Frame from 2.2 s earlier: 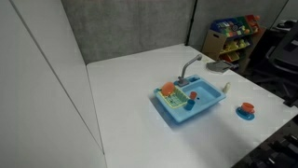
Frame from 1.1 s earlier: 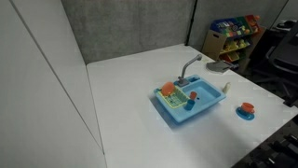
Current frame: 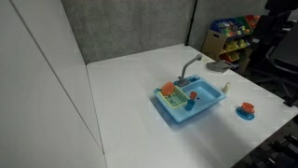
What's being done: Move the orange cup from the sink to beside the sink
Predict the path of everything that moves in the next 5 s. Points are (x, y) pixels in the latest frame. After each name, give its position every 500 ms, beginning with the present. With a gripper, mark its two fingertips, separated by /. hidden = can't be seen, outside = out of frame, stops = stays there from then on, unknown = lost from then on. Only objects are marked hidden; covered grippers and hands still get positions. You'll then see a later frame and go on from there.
gripper: (267, 45)/(254, 50) (250, 49)/(236, 53) (237, 55)/(222, 58) (230, 62)/(215, 65) (224, 69)/(210, 72) (222, 71)/(208, 75) (220, 71)/(206, 75) (215, 76)/(203, 80) (215, 82)/(203, 86) (212, 85)/(201, 90) (208, 86)/(198, 91)

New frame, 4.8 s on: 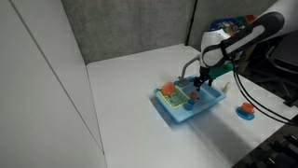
small orange cup: (193, 96) (193, 96) (193, 96) (193, 96) (193, 96) (193, 96) (193, 96) (193, 96) (192, 95) (194, 92) (198, 89)
gripper: (210, 86)/(199, 90) (206, 86)/(196, 91) (206, 88)/(196, 93) (205, 89)/(195, 95) (203, 88)/(194, 93) (203, 89)/(194, 94) (203, 88)/(193, 93) (201, 89)/(192, 94) (199, 93)/(194, 96) (196, 90)/(196, 91) (202, 84)/(201, 85)

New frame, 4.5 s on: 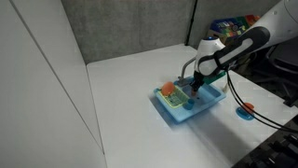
small orange cup: (194, 92) (198, 89) (202, 86) (201, 85) (200, 86) (197, 87) (196, 90) (192, 96) (191, 100) (190, 101) (189, 103)
gripper: (196, 91)/(196, 91) (201, 84)/(201, 85) (205, 84)/(205, 85) (205, 85)/(204, 85) (202, 83)/(202, 83) (200, 85)/(200, 85) (198, 88)/(198, 88) (194, 94)/(194, 94) (192, 97)/(192, 98) (191, 100)/(190, 100) (191, 100)/(190, 101)

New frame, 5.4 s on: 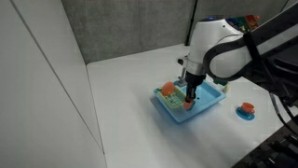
small orange cup: (188, 104) (186, 104) (183, 105) (181, 106) stops
gripper: (188, 100)/(188, 101) (186, 101)/(186, 102) (183, 101)/(183, 101) (181, 102)/(181, 103) (180, 103)/(180, 104) (180, 103)/(180, 105) (180, 98)/(181, 106) (179, 89)/(181, 101) (185, 83)/(183, 94) (202, 76)/(196, 84) (222, 72)/(213, 80)

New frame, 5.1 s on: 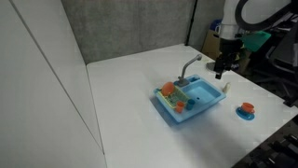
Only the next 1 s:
gripper: (228, 71)/(219, 78) (251, 65)/(240, 71) (274, 54)/(261, 60)

